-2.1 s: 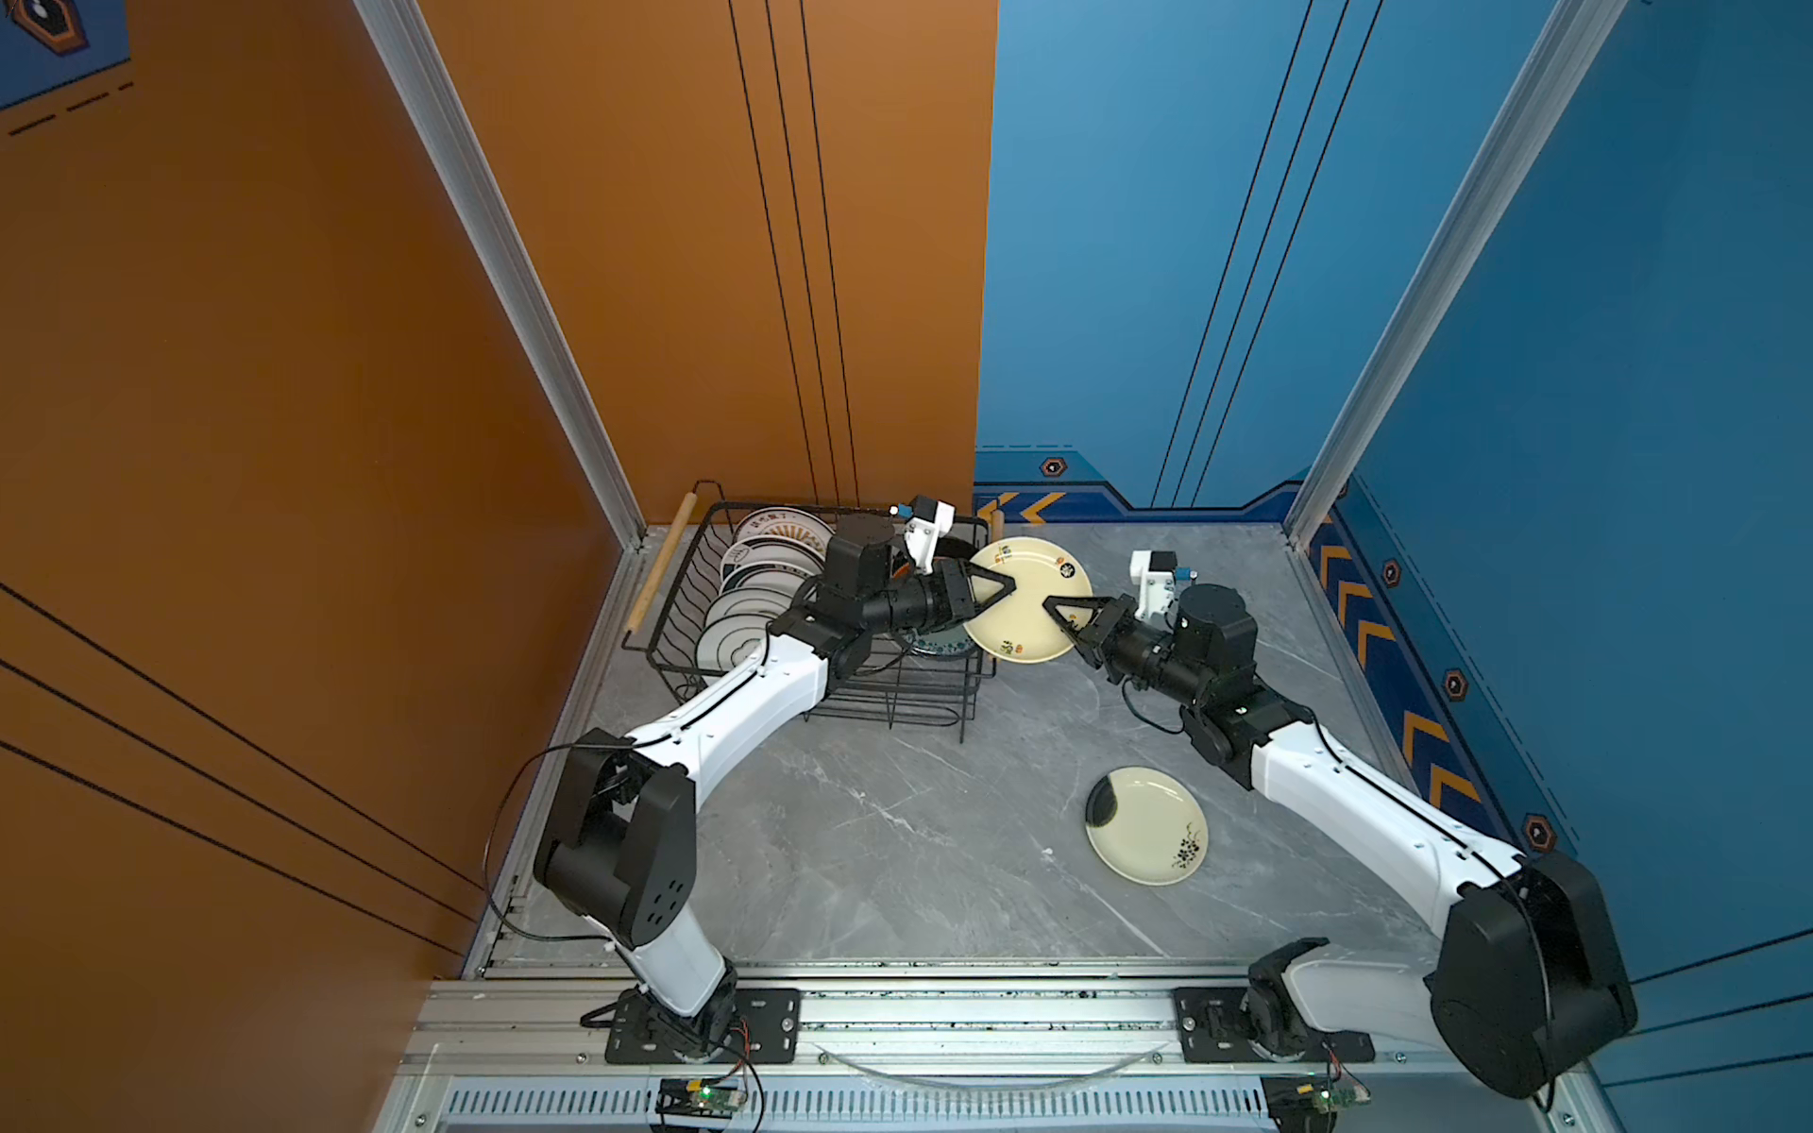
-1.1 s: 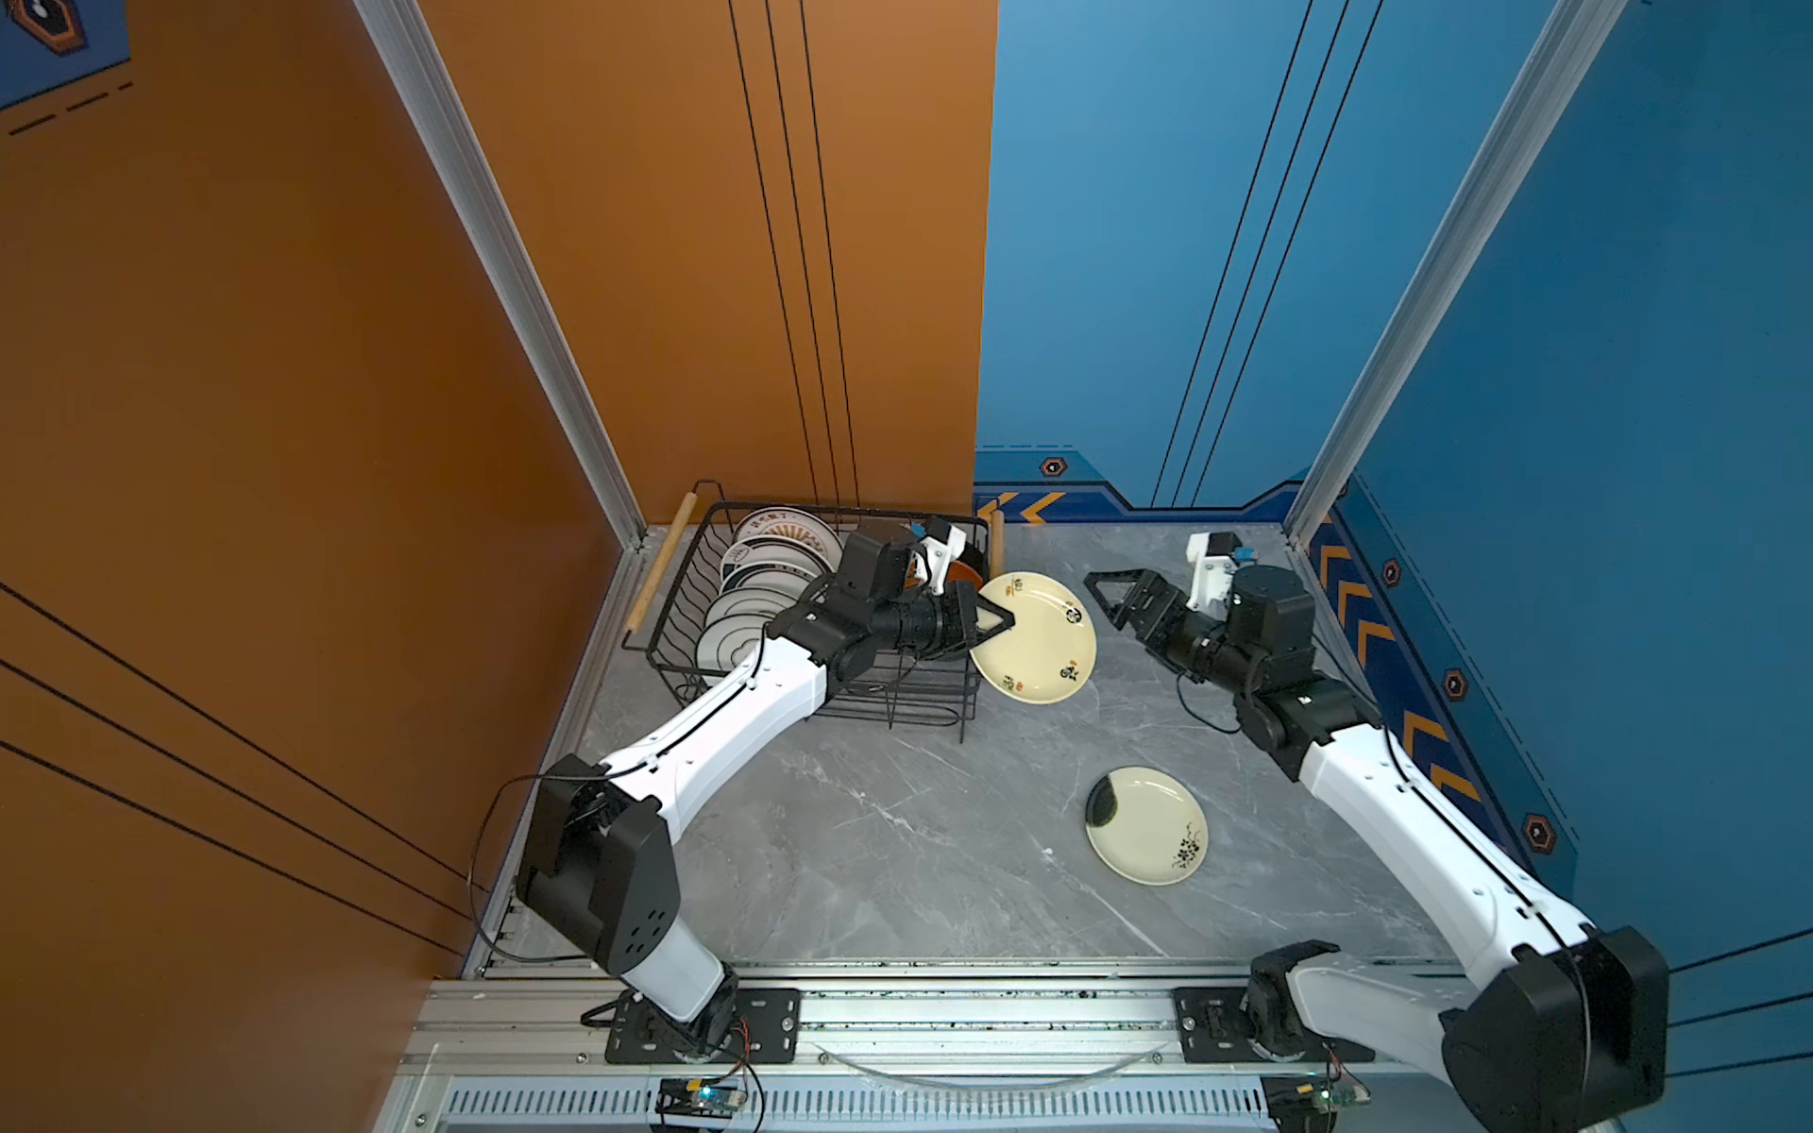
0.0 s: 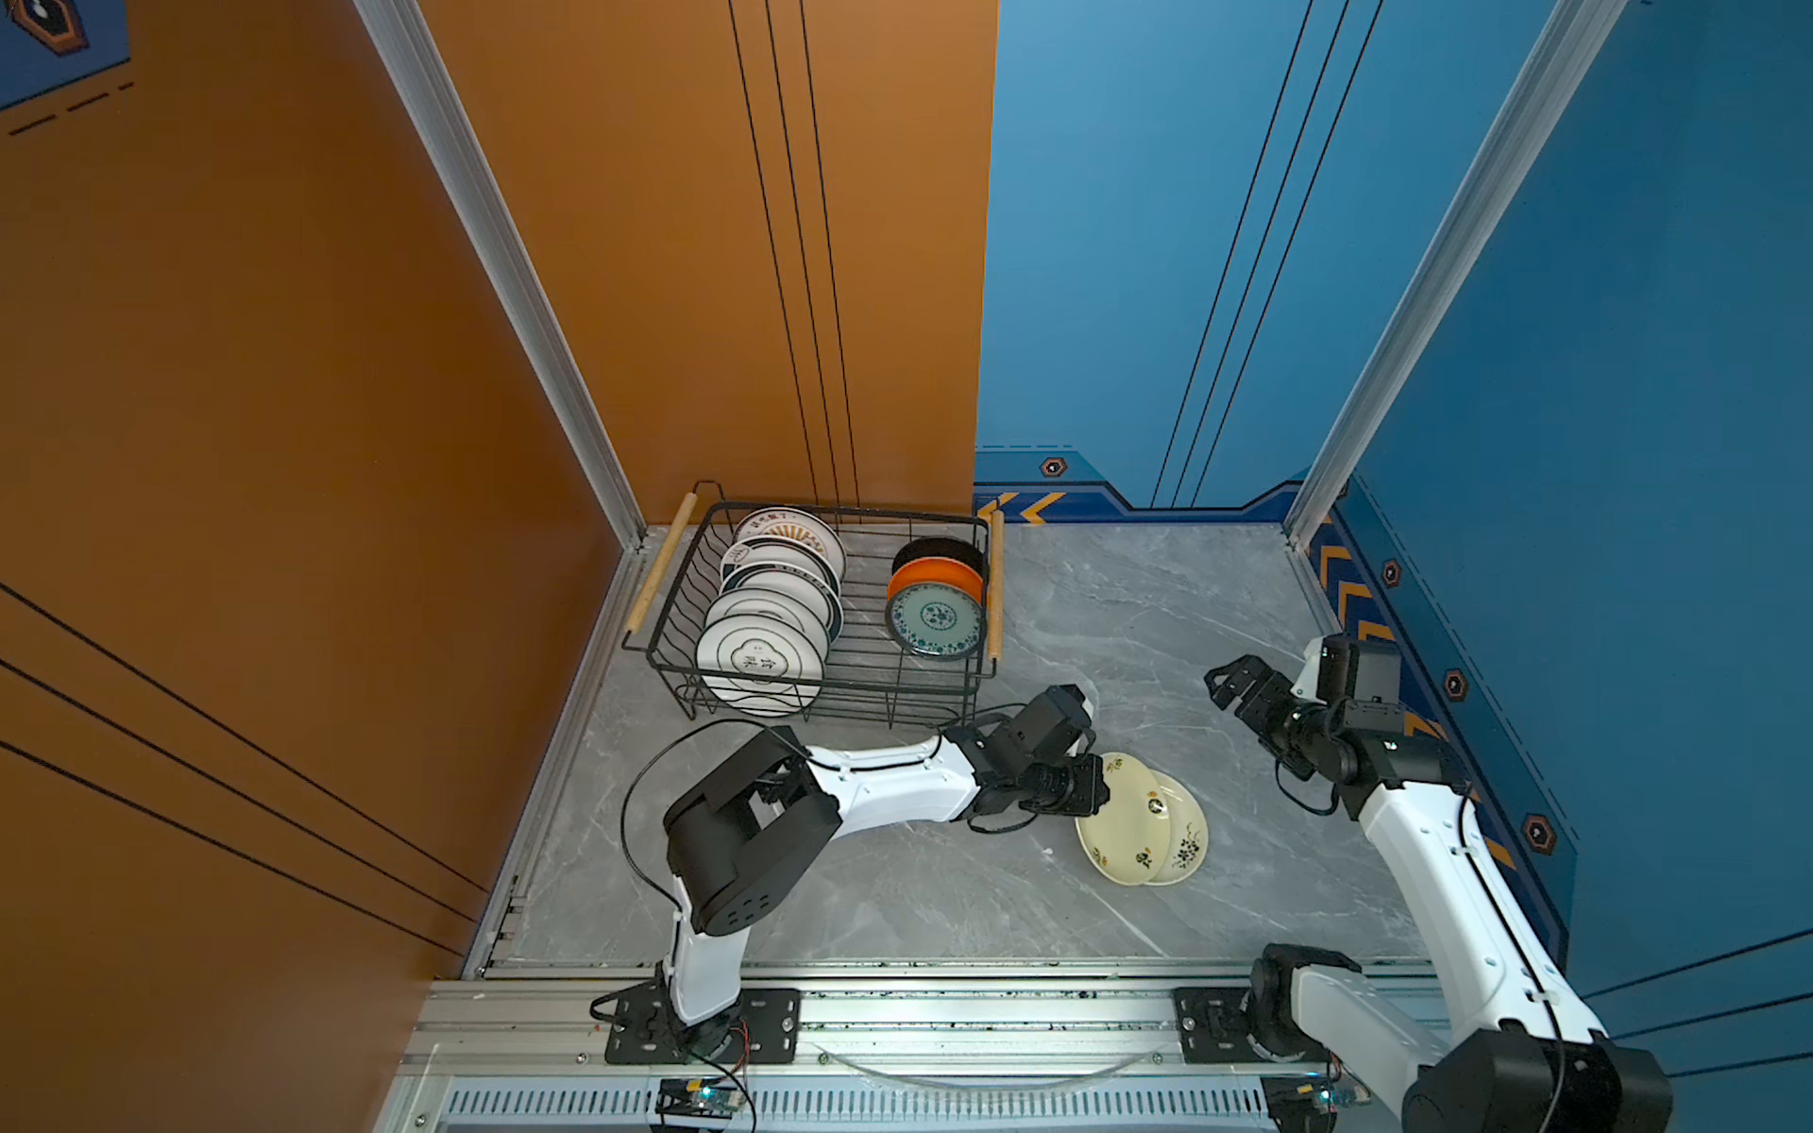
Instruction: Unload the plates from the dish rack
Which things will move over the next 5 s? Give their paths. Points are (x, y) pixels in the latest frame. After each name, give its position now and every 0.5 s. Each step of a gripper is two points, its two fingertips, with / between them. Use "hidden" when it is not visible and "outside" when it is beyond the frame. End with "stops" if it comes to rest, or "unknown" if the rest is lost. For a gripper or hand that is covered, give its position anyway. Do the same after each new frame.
robot's left gripper: (1104, 797)/(1109, 798) (1115, 796)/(1124, 797) (1103, 800)/(1123, 802) (1086, 801)/(1118, 806) (1077, 798)/(1117, 810) (1084, 802)/(1126, 817) (1086, 802)/(1133, 822) (1039, 763)/(1100, 791) (926, 698)/(1001, 717) (771, 689)/(842, 667) (761, 695)/(830, 675)
robot's right gripper: (1212, 678)/(1265, 728) (1209, 683)/(1264, 730) (1202, 687)/(1259, 732) (1196, 688)/(1253, 731) (1196, 694)/(1255, 735) (1196, 698)/(1257, 739) (1194, 700)/(1256, 739) (1177, 670)/(1239, 700) (1053, 587)/(1117, 562) (917, 601)/(953, 536) (900, 602)/(923, 547)

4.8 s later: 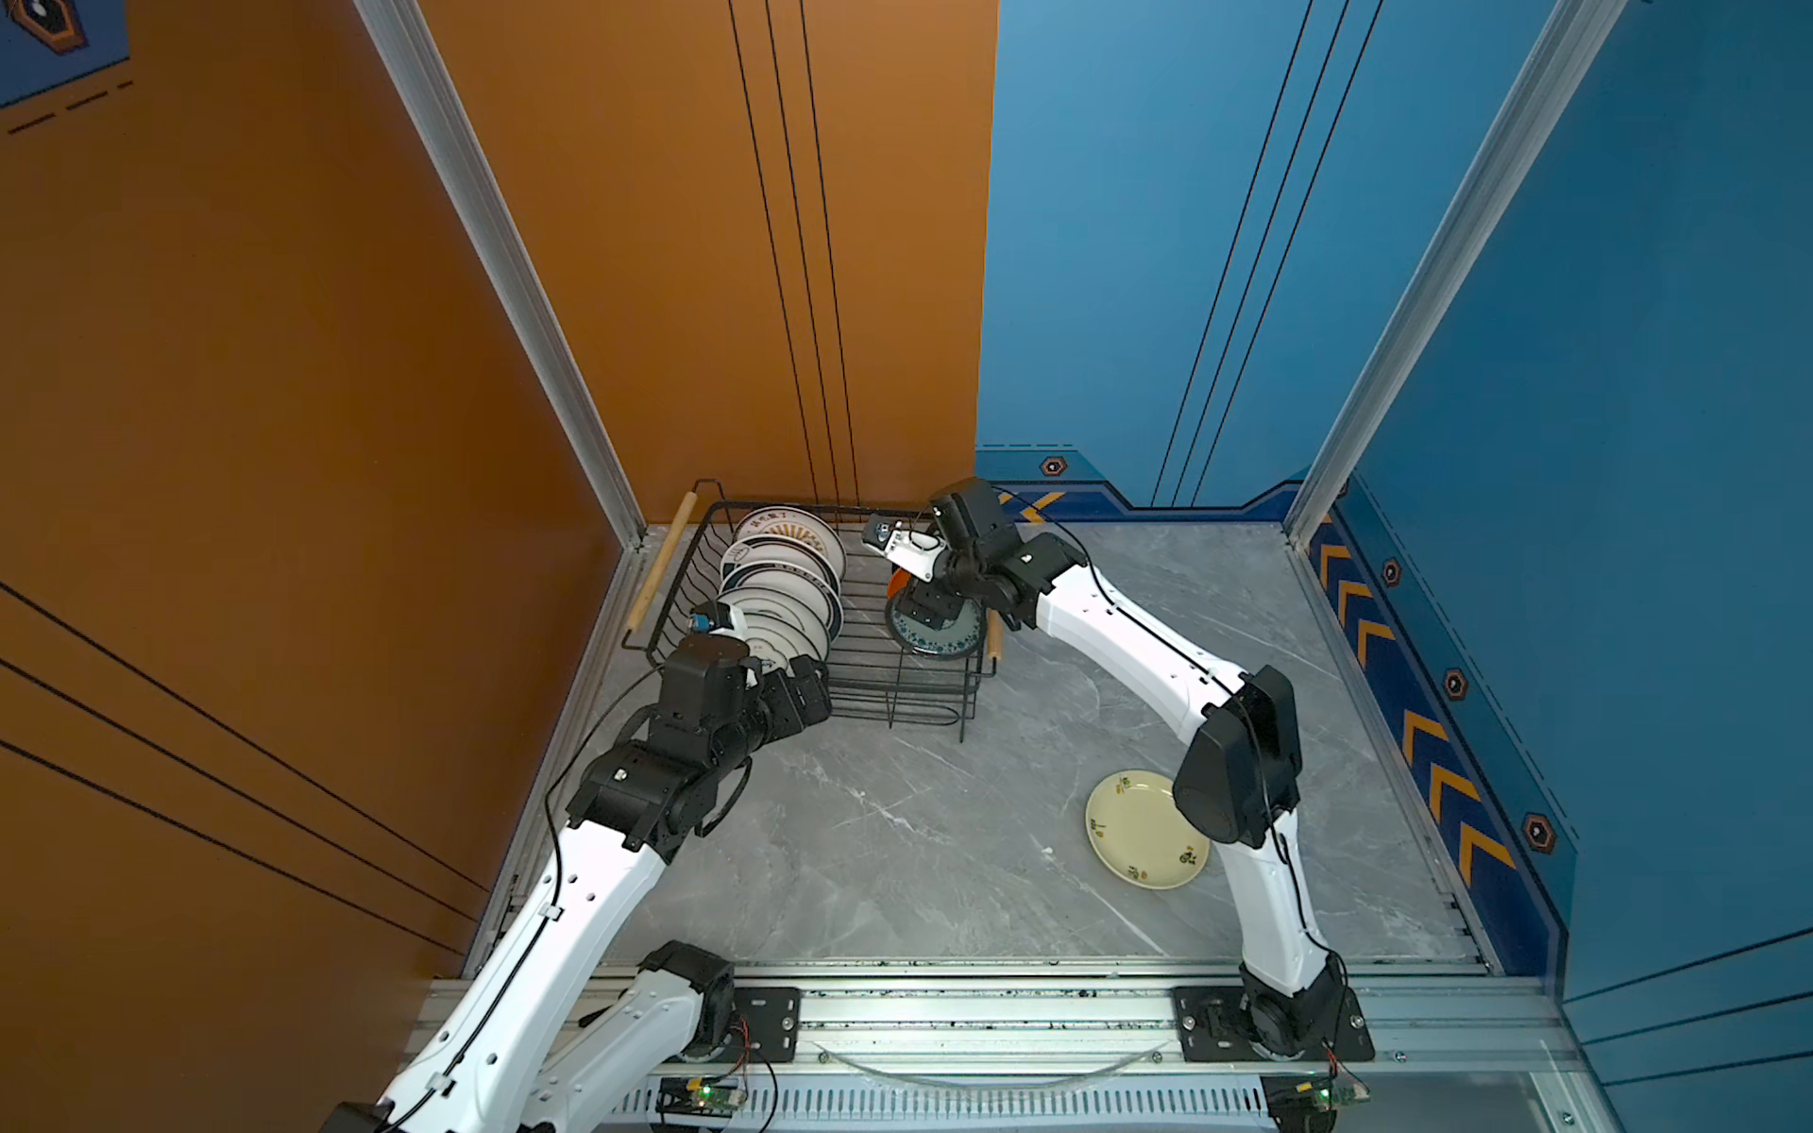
teal patterned plate: (935, 617) (935, 617) (935, 617) (935, 617) (935, 620) (933, 620) (931, 617) (930, 613) (921, 593) (931, 539) (976, 531)
robot's left gripper: (758, 695)/(827, 671) (760, 701)/(830, 683) (763, 696)/(832, 679) (766, 700)/(834, 681) (767, 694)/(835, 674) (775, 694)/(841, 672) (772, 688)/(839, 666) (770, 683)/(838, 666) (766, 680)/(835, 663) (770, 680)/(838, 663) (807, 654)/(870, 642)
robot's right gripper: (900, 599)/(927, 540) (912, 597)/(934, 547) (921, 597)/(938, 558) (927, 597)/(936, 574) (932, 594)/(937, 580) (933, 595)/(935, 590) (932, 596)/(933, 593) (933, 587)/(934, 584) (926, 562)/(927, 559) (947, 517)/(949, 514) (1025, 502)/(1028, 502)

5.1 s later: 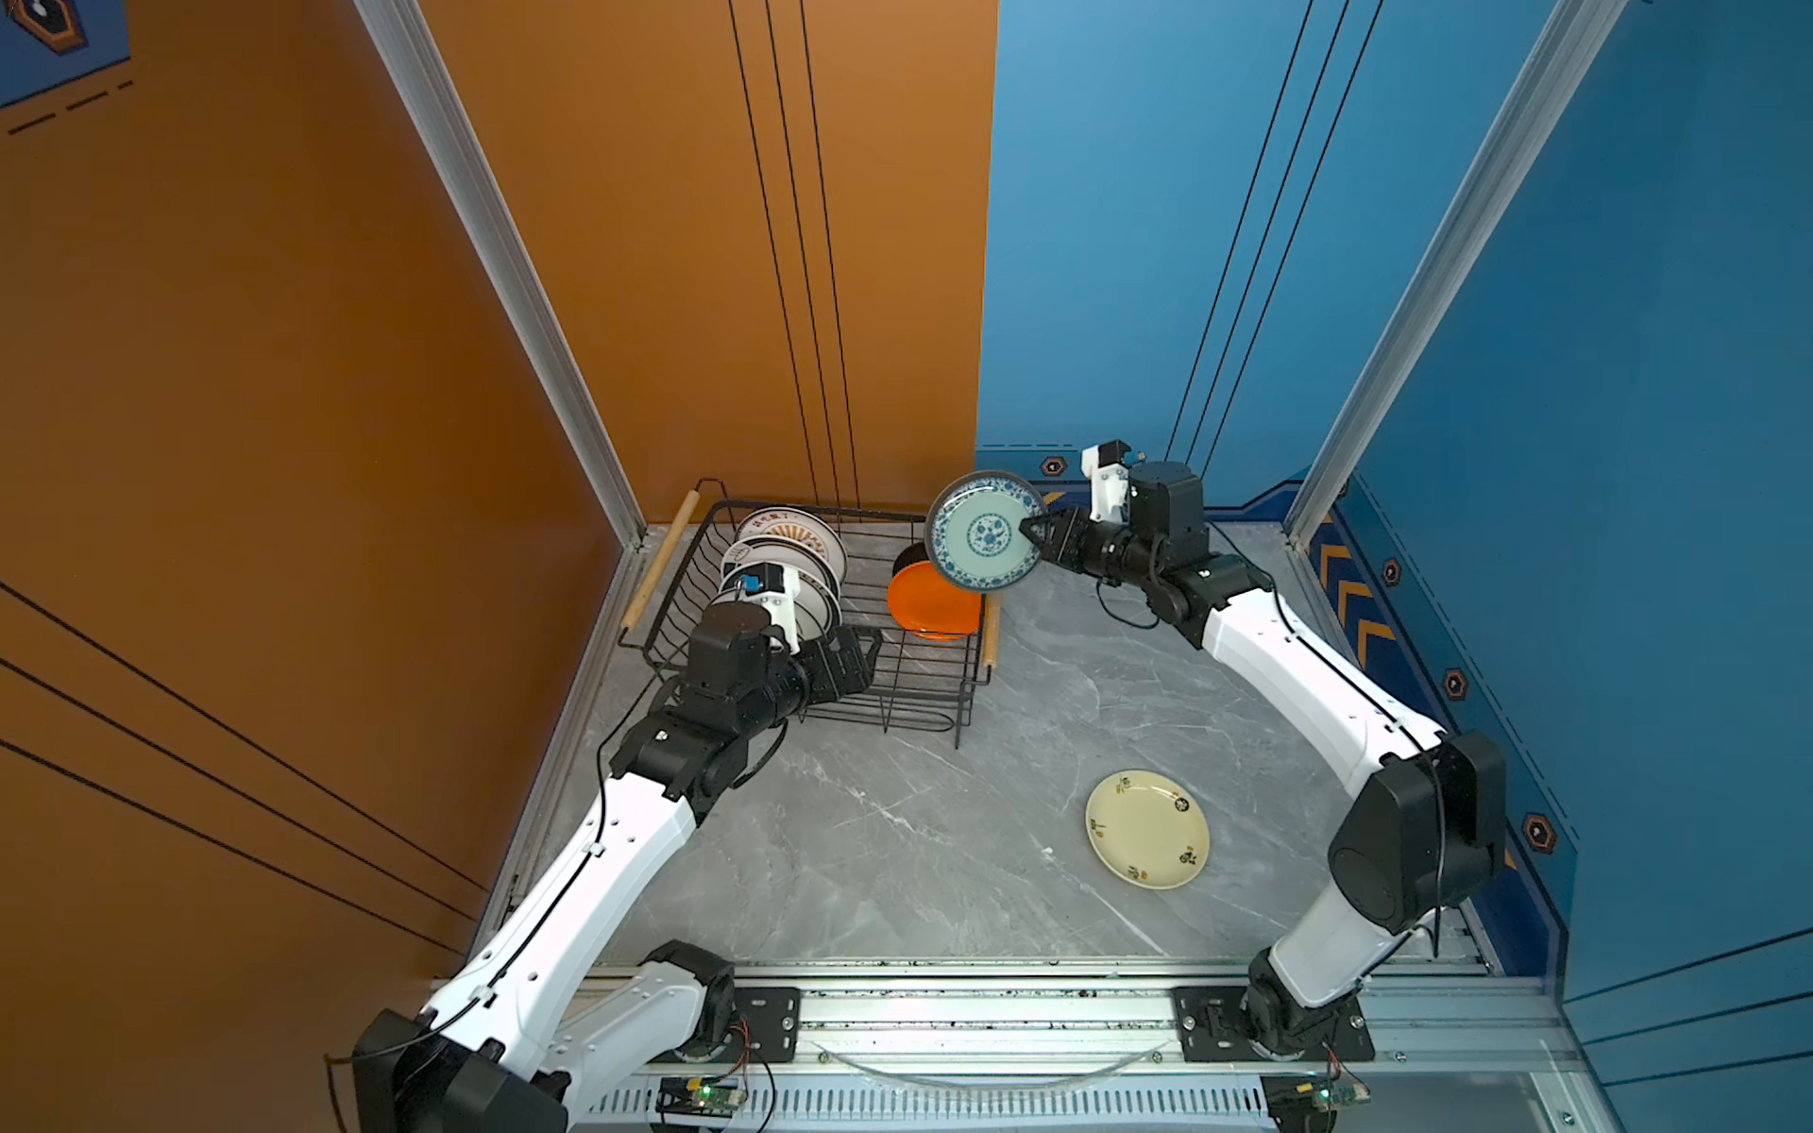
teal patterned plate: (986, 533) (964, 567) (946, 593) (942, 606) (976, 646) (1032, 706) (1090, 769) (1116, 795) (1126, 799) (1134, 807) (1141, 816)
robot's left gripper: (820, 649)/(881, 637) (868, 633)/(920, 617) (893, 618)/(926, 604) (916, 611)/(922, 608) (915, 625)/(918, 623) (982, 689)/(987, 689) (1066, 765)/(1071, 767) (1092, 786)/(1097, 788) (1102, 788)/(1109, 790) (1098, 795)/(1119, 799) (1090, 801)/(1126, 810)
robot's right gripper: (1025, 528)/(1028, 529) (1003, 575)/(1005, 577) (981, 601)/(983, 602) (977, 599)/(979, 602) (995, 580)/(1018, 607) (1194, 605)/(1263, 644) (1266, 683)/(1347, 728) (1255, 707)/(1335, 749) (1243, 709)/(1322, 749) stops

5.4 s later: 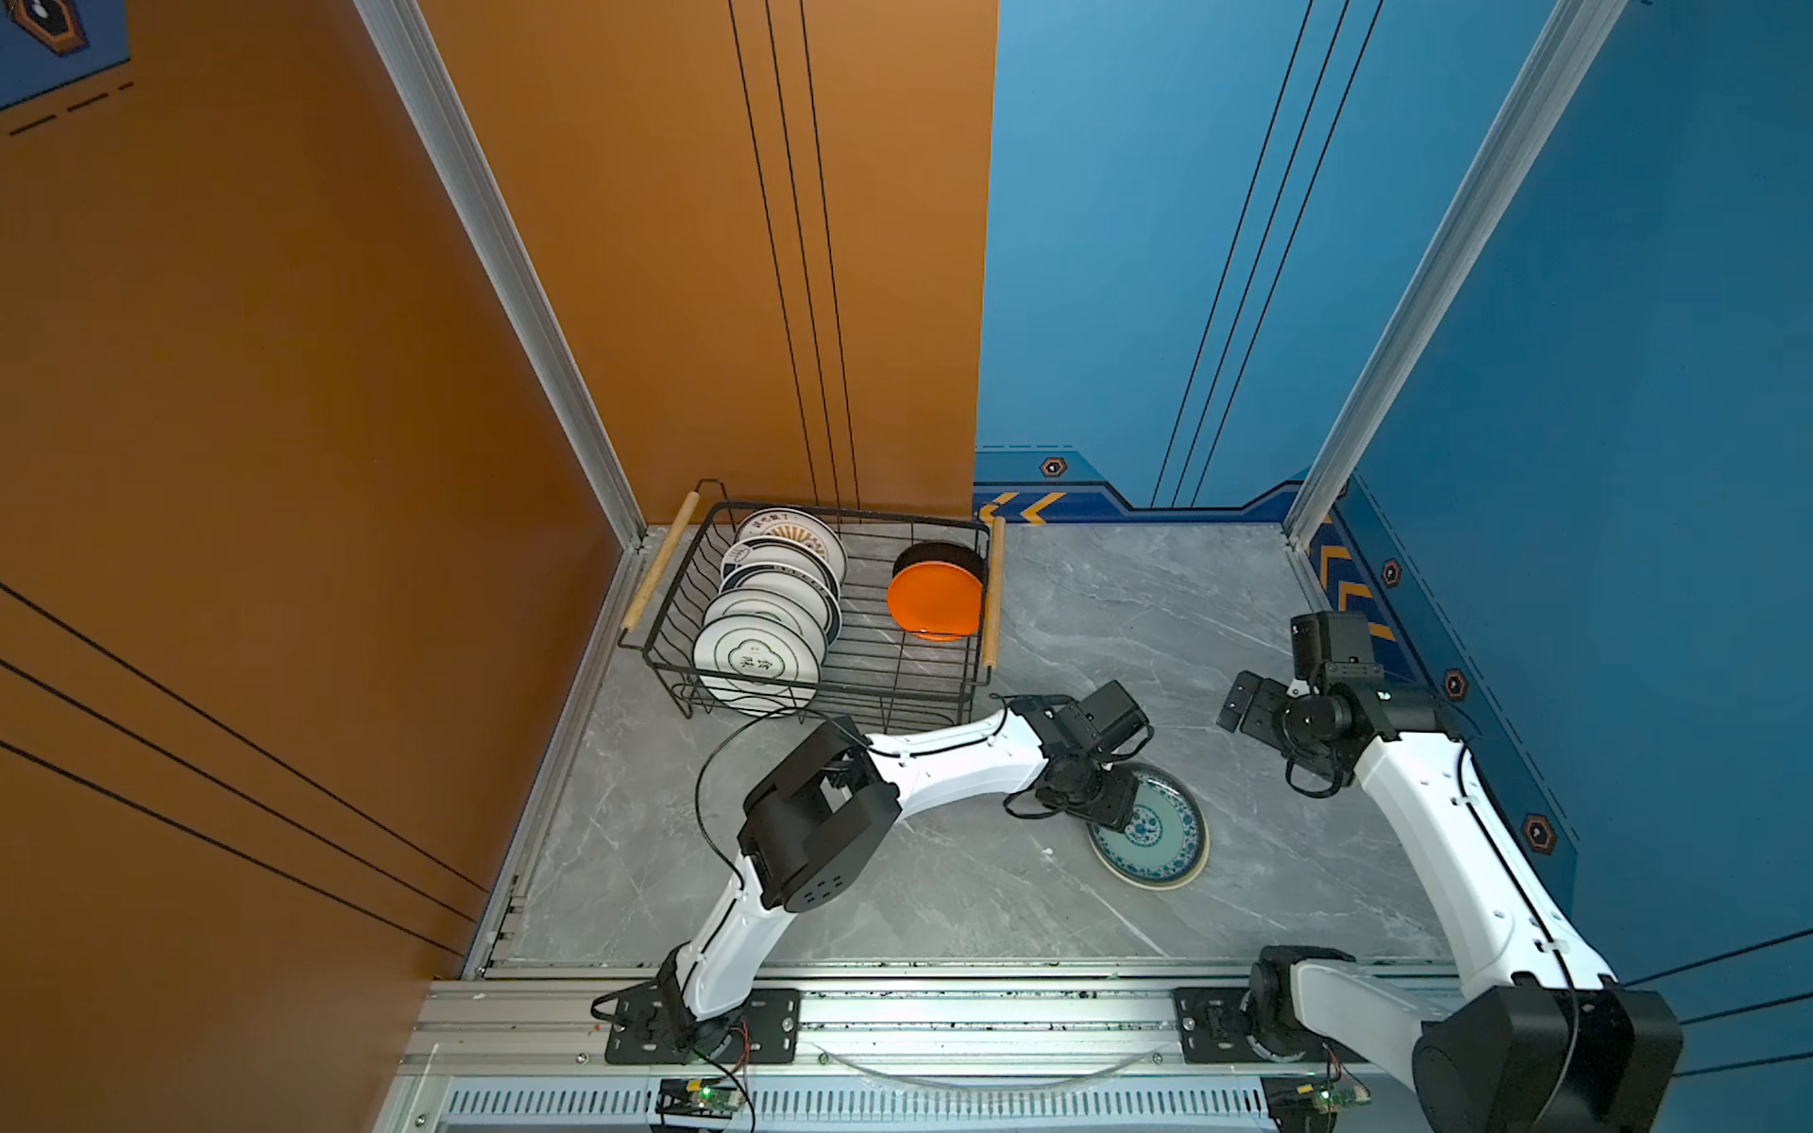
robot's left gripper: (1089, 807)/(1131, 821) (1080, 808)/(1132, 829) (1010, 741)/(1082, 768) (850, 698)/(925, 699) (769, 707)/(840, 687) stops
robot's right gripper: (1231, 712)/(1308, 751) (1224, 710)/(1301, 747) (1132, 649)/(1199, 657) (953, 573)/(1007, 524) (909, 597)/(943, 547) (920, 591)/(943, 557) (922, 592)/(941, 565) (921, 592)/(939, 566) (924, 576)/(943, 550) stops

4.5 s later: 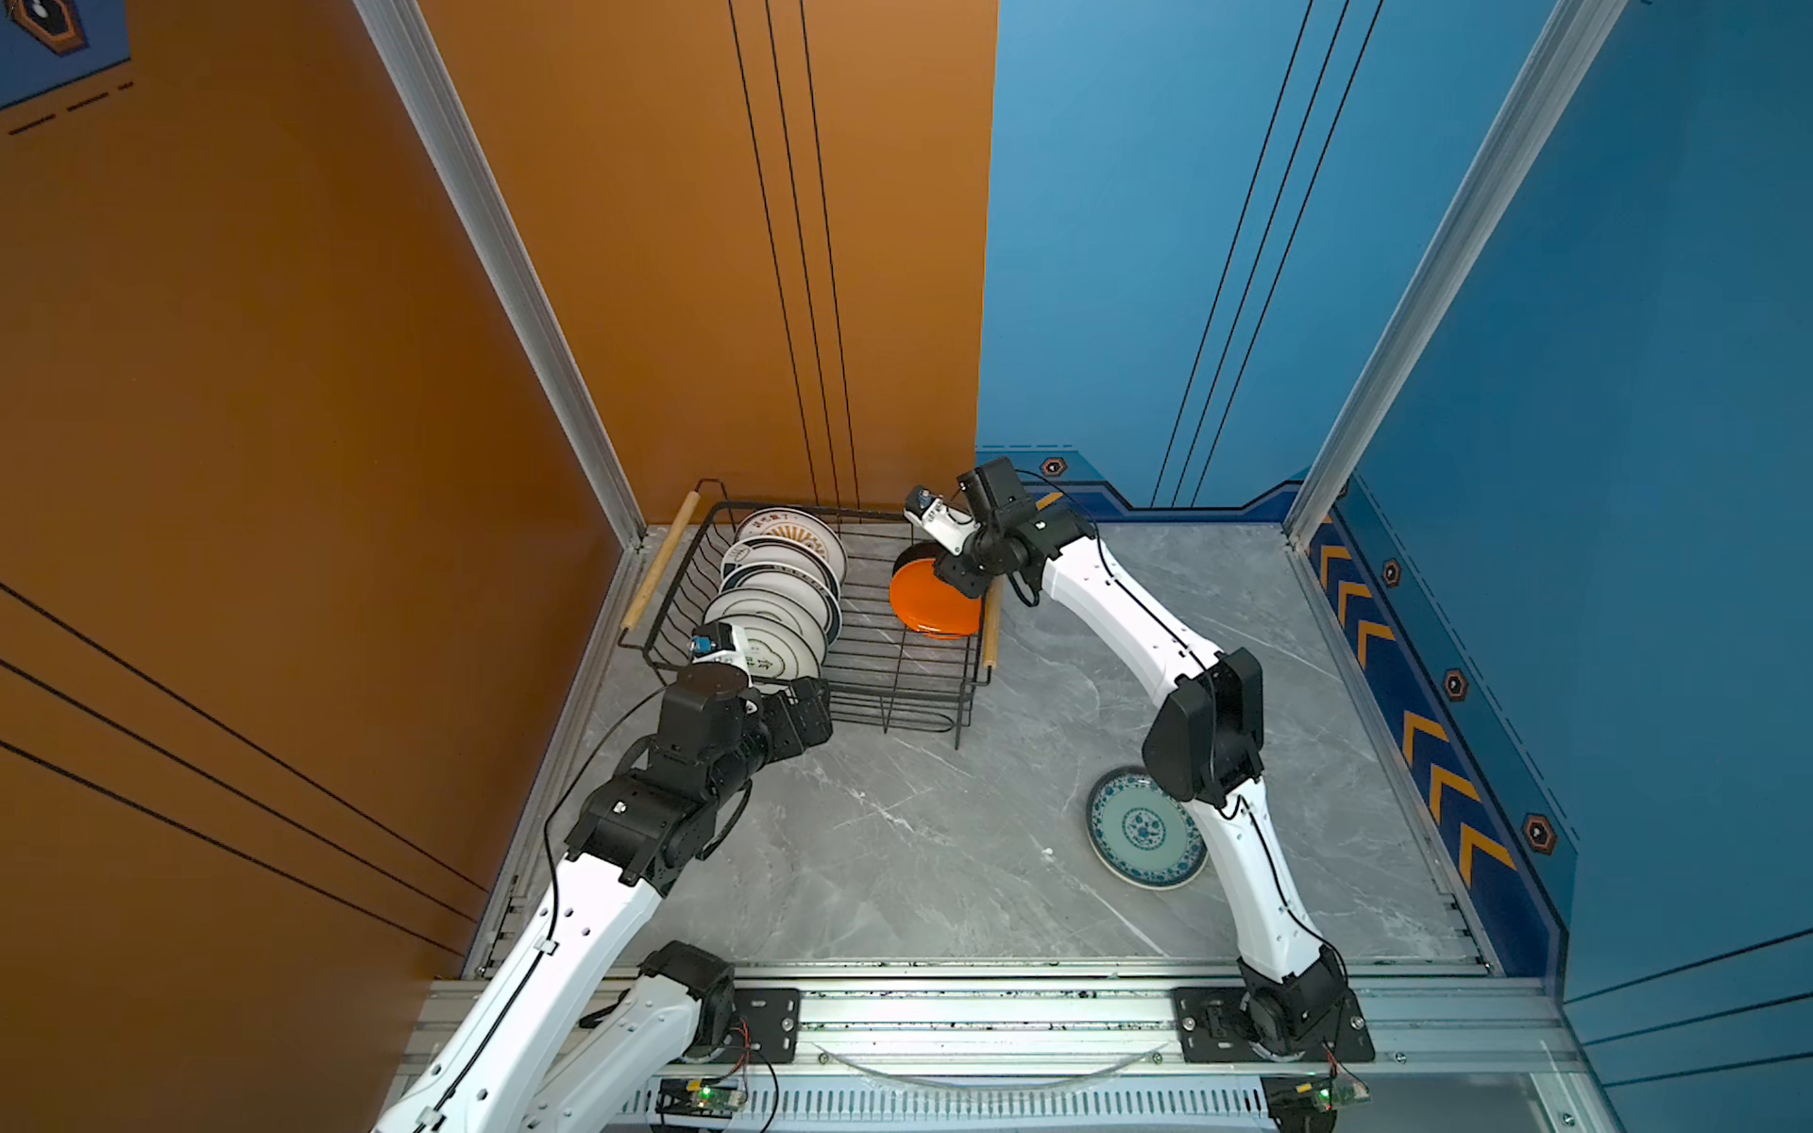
orange plate: (935, 598) (935, 598) (935, 598) (935, 598) (935, 601) (932, 603) (929, 609) (927, 614) (924, 615) (917, 599) (922, 543)
robot's right gripper: (939, 572)/(958, 547) (930, 572)/(949, 548) (926, 576)/(943, 555) (927, 581)/(941, 561) (937, 580)/(945, 566) (940, 580)/(943, 575) (938, 586)/(939, 582) (936, 593)/(937, 589) (935, 592)/(936, 589) (928, 575)/(930, 571) (940, 512)/(943, 509)

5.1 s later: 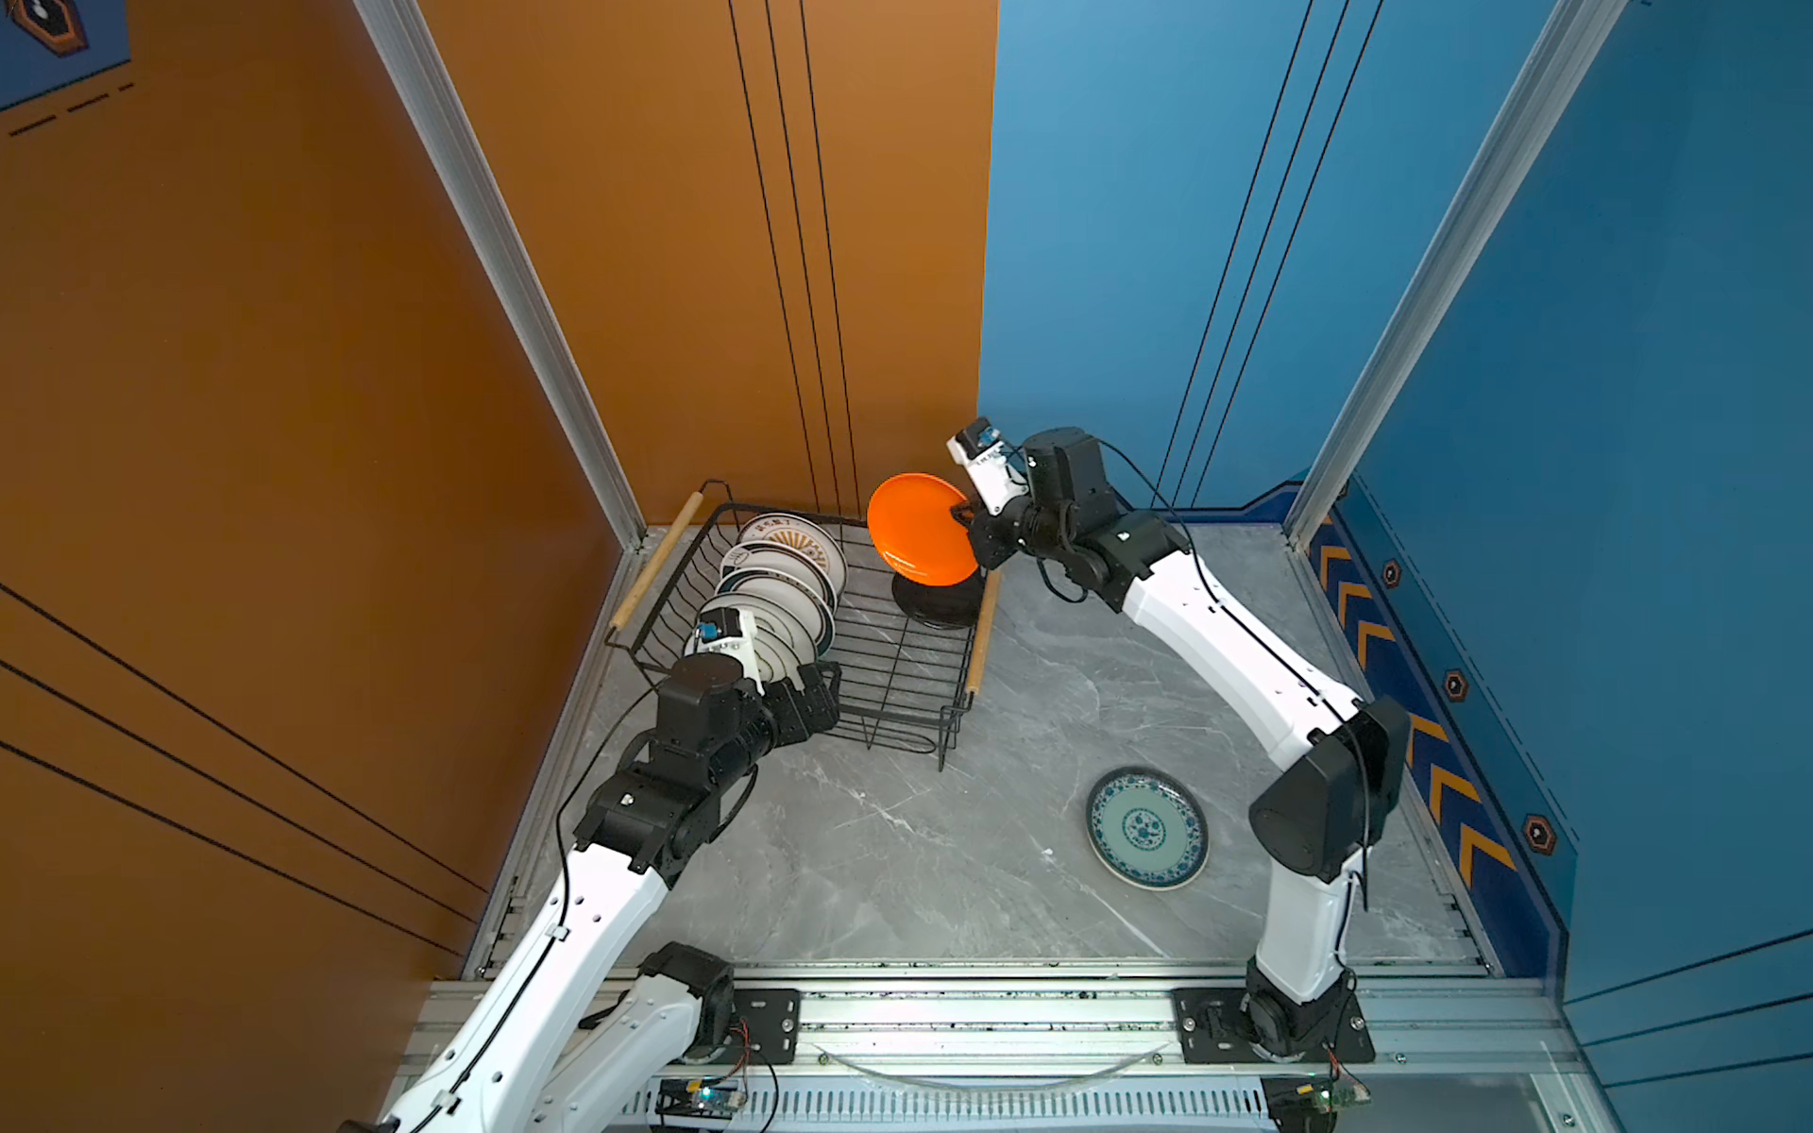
orange plate: (924, 530) (932, 575) (916, 583) (911, 584) (918, 586) (939, 583) (1028, 661) (1110, 742) (1130, 782) (1136, 790) (1136, 802)
robot's left gripper: (772, 685)/(837, 668) (825, 646)/(881, 633) (851, 624)/(896, 609) (875, 610)/(887, 603) (882, 609)/(885, 607) (892, 608)/(895, 606) (987, 667)/(990, 667) (1064, 743)/(1069, 744) (1090, 777)/(1094, 778) (1096, 785)/(1102, 786) (1090, 794)/(1103, 796)
robot's right gripper: (956, 509)/(960, 507) (971, 579)/(973, 581) (950, 585)/(951, 587) (946, 594)/(947, 596) (942, 596)/(945, 600) (968, 576)/(1006, 600) (1196, 571)/(1260, 610) (1242, 641)/(1307, 688) (1245, 672)/(1313, 719) (1243, 684)/(1313, 729) (1237, 687)/(1307, 730)

